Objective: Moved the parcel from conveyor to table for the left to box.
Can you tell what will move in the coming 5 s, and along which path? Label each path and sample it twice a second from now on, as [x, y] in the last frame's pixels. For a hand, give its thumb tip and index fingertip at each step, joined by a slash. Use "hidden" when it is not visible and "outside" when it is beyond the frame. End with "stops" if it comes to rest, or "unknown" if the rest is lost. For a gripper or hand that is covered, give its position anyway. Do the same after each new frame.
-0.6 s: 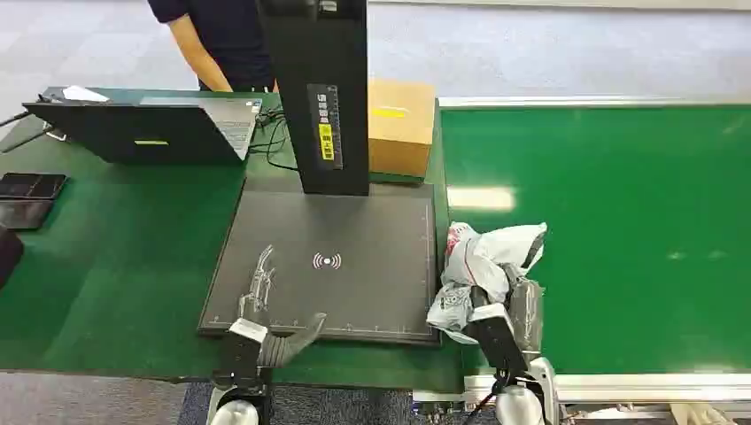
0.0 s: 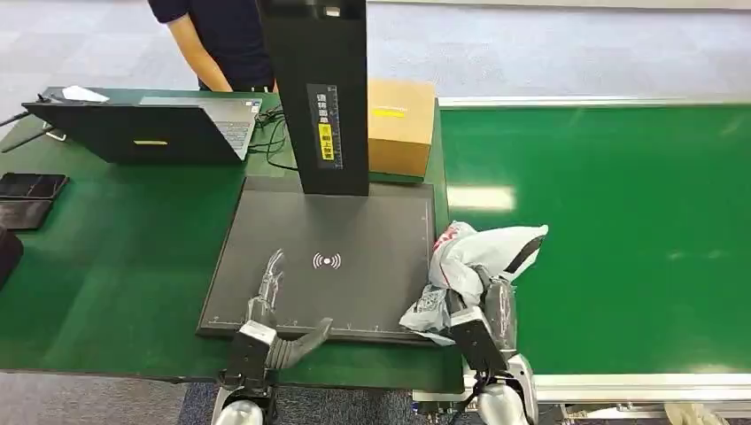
white plastic parcel with red print: [468, 277] [459, 274] [450, 270] [441, 267] [398, 264] [354, 261] [357, 274] [354, 282] stops
left robot hand: [330, 319]/[280, 250] [332, 322]/[284, 252] [334, 324]/[287, 255] [337, 326]/[291, 257] [341, 316]/[295, 247] [345, 306]/[298, 237] [342, 311]/[296, 240] [329, 307]/[280, 234] [322, 295]/[279, 223] [331, 287]/[320, 221] [340, 279]/[361, 220]
right robot hand: [452, 292]/[476, 269] [440, 291]/[467, 267] [429, 289]/[457, 266] [418, 288]/[447, 264] [407, 271]/[432, 244] [397, 255]/[418, 223] [401, 304]/[427, 246] [403, 335]/[435, 250] [426, 340]/[461, 245] [445, 343]/[489, 253] [464, 347]/[518, 261]

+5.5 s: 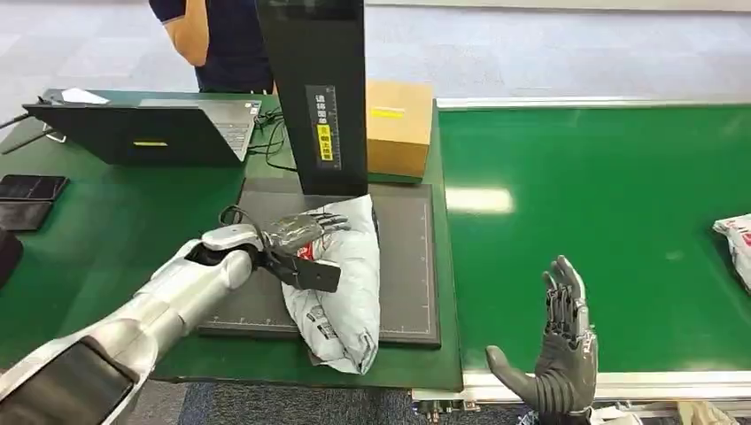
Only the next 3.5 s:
white plastic parcel with red print: [336, 282] [309, 262] [258, 178] [160, 187] [61, 197] [3, 202] stops
white plastic parcel with red print: [740, 249] [738, 252] [736, 251] [734, 254] [733, 257] [731, 259] [729, 262] [727, 265]
left robot hand: [332, 262]/[350, 227] [303, 241]/[312, 210] [239, 160]/[243, 119] outside outside outside outside [182, 170]/[131, 109]
right robot hand: [489, 349]/[552, 268] [496, 348]/[557, 267] [509, 344]/[577, 263] [509, 335]/[579, 254] [509, 326]/[580, 245] [511, 316]/[581, 239] [516, 305]/[581, 239] [520, 293]/[581, 238]

